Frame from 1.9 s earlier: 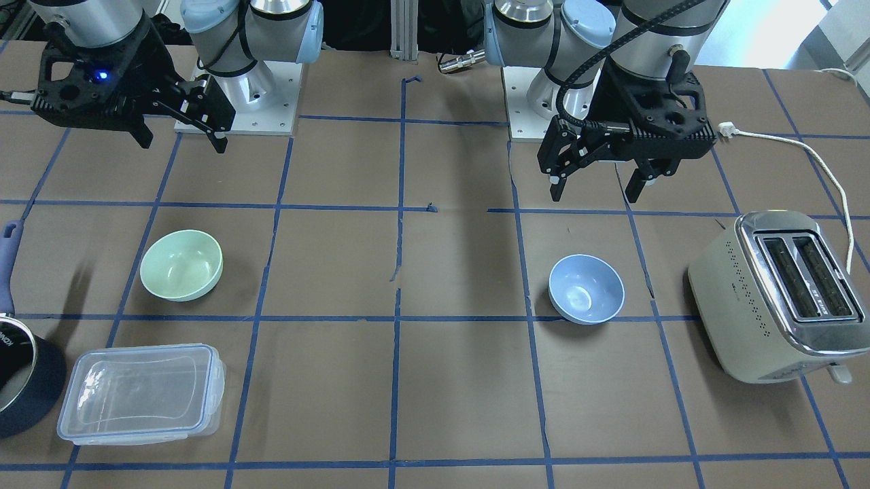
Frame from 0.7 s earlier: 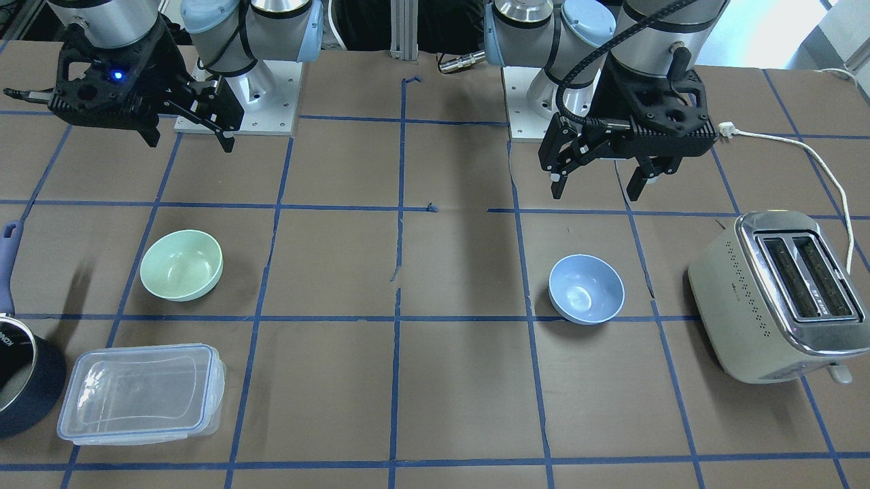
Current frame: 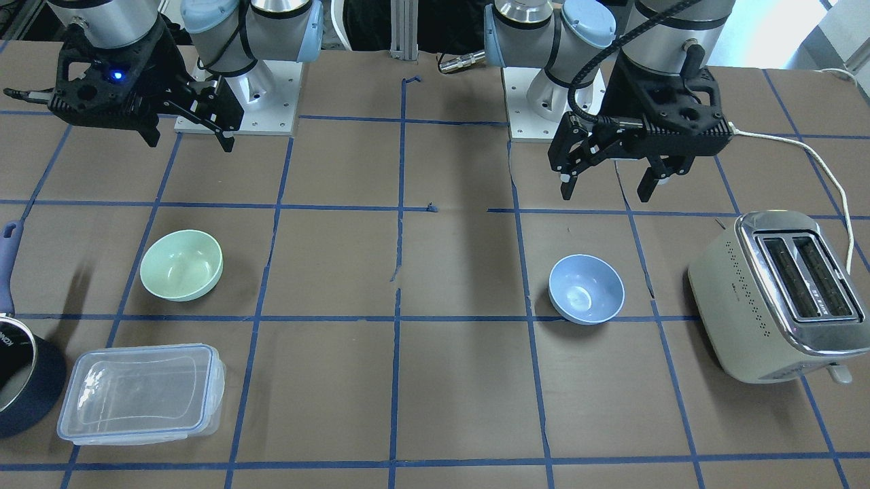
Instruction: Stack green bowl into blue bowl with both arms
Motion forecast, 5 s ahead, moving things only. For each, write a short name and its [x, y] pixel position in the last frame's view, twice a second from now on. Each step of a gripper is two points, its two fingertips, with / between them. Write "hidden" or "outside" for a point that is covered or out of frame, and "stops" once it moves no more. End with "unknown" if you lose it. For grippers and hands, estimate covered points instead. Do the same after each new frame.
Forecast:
blue bowl: [586, 289] [586, 289] [586, 289] [586, 289] [586, 289] [586, 289] [541, 281] [483, 272] [389, 274] stops
robot's left gripper: [642, 194]/[571, 194] [647, 194]/[576, 195] [652, 198]/[582, 197] [694, 234]/[636, 230] [652, 266]/[605, 264] [625, 276]/[593, 276] [595, 276]/[593, 276] [513, 268]/[511, 268] [427, 265]/[424, 265] [426, 265]/[422, 266] [443, 265]/[417, 270]
robot's right gripper: [228, 147]/[160, 142] [228, 147]/[160, 142] [228, 147]/[160, 143] [216, 162]/[148, 156] [162, 202]/[95, 195] [156, 217]/[95, 214] [163, 233]/[110, 232] [168, 251]/[118, 249] [173, 260]/[128, 257] [177, 264]/[143, 261] [167, 263]/[158, 263]

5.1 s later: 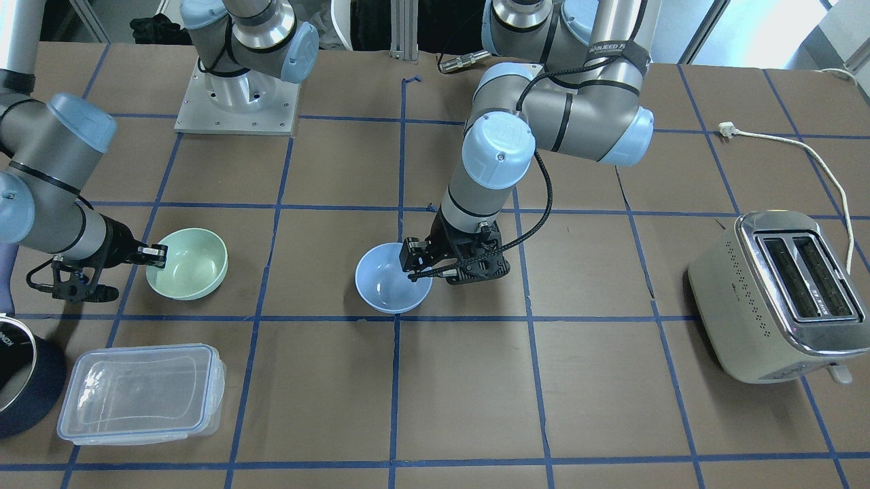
green bowl: [186, 264] [226, 256] [267, 248] [306, 246] [345, 253] [385, 260] [391, 265] [392, 270] stops
robot's left gripper: [453, 268]/[421, 273] [558, 243]/[497, 240] [615, 192]/[548, 187] [614, 192]/[548, 187] [618, 192]/[551, 187] stops
robot's right gripper: [163, 263]/[160, 262] [156, 254]/[153, 254] [202, 242]/[200, 241] [295, 240]/[292, 239] [346, 251]/[343, 251] [358, 258]/[355, 258] [359, 264]/[357, 264] [367, 265]/[343, 265] [343, 268]/[298, 265] [283, 257]/[223, 248] [255, 221]/[191, 209]

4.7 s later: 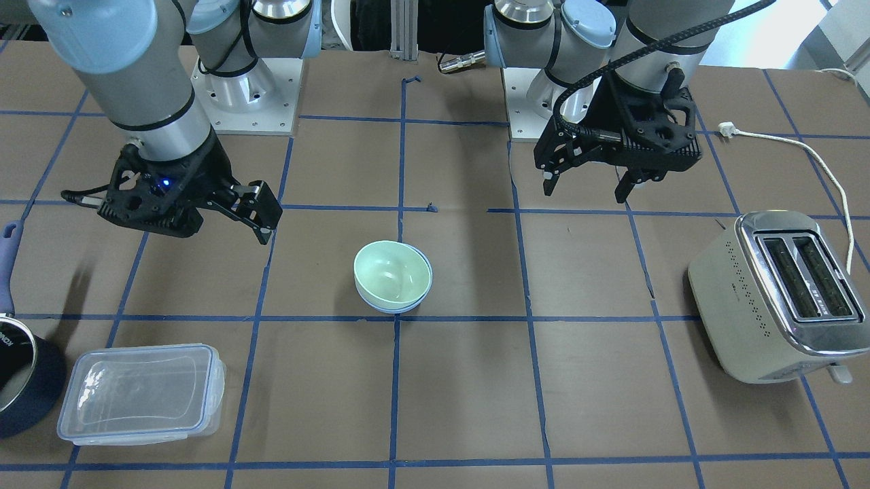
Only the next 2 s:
robot's right gripper: [265, 238]/[203, 227] [249, 219]/[185, 208] [248, 179]/[184, 168] [241, 159]/[175, 149] [239, 157]/[172, 148]

